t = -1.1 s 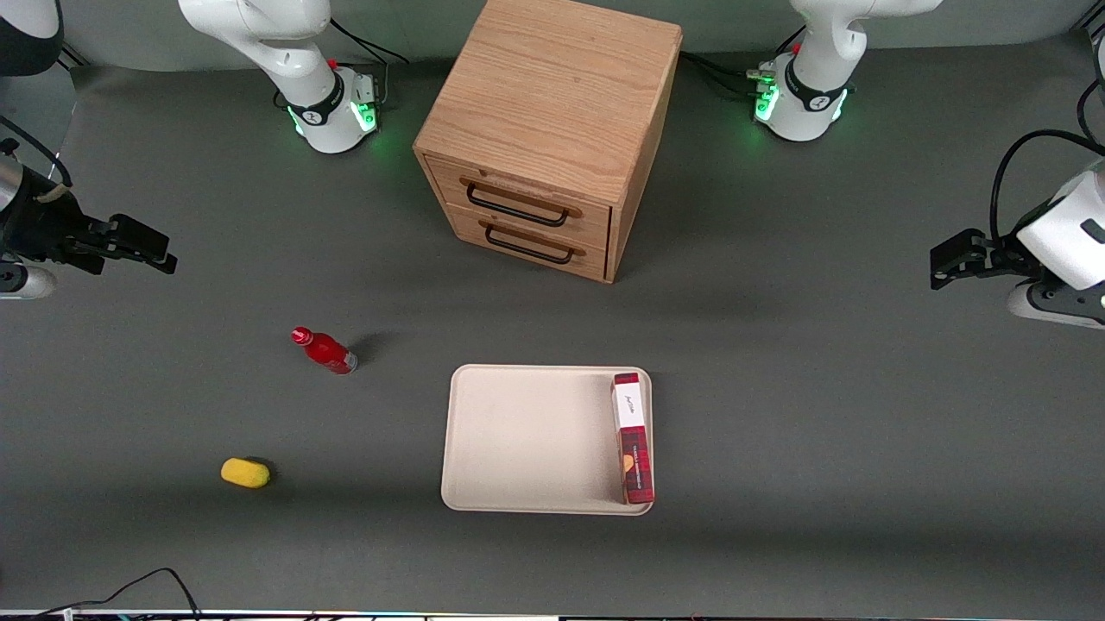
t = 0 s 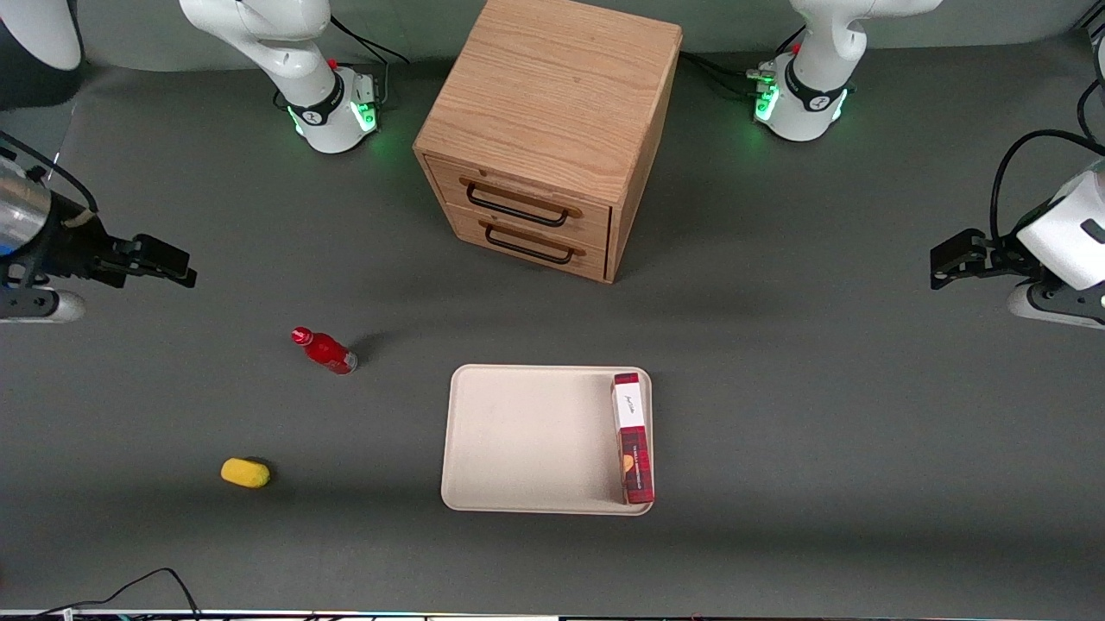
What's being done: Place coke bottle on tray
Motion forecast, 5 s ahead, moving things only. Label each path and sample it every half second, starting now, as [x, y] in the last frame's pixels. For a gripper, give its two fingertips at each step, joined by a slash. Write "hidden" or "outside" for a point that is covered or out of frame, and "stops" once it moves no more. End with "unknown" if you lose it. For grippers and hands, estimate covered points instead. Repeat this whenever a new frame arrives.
red coke bottle: [326, 352] [326, 352] [326, 352] [326, 352] [326, 352] [311, 345] [246, 316] [244, 320] [353, 394] [400, 420] [446, 445]
gripper: [129, 283]/[193, 282] [220, 337]/[275, 333] [271, 339]/[320, 333] [284, 337]/[328, 331] [300, 337]/[319, 335] [294, 338]/[311, 336] [195, 289]/[217, 287] [194, 298]/[216, 295] [346, 391]/[366, 385] [412, 433]/[429, 427] [430, 438]/[447, 432]

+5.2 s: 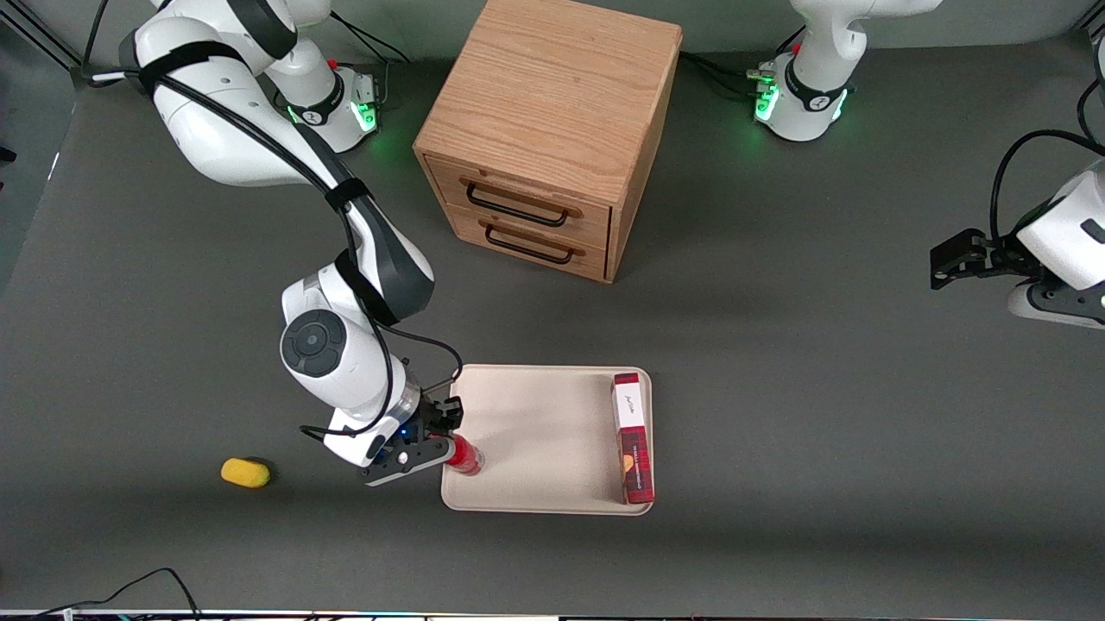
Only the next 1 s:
gripper: [433, 442]/[450, 436] [418, 450]/[457, 437] [368, 438]/[423, 424]

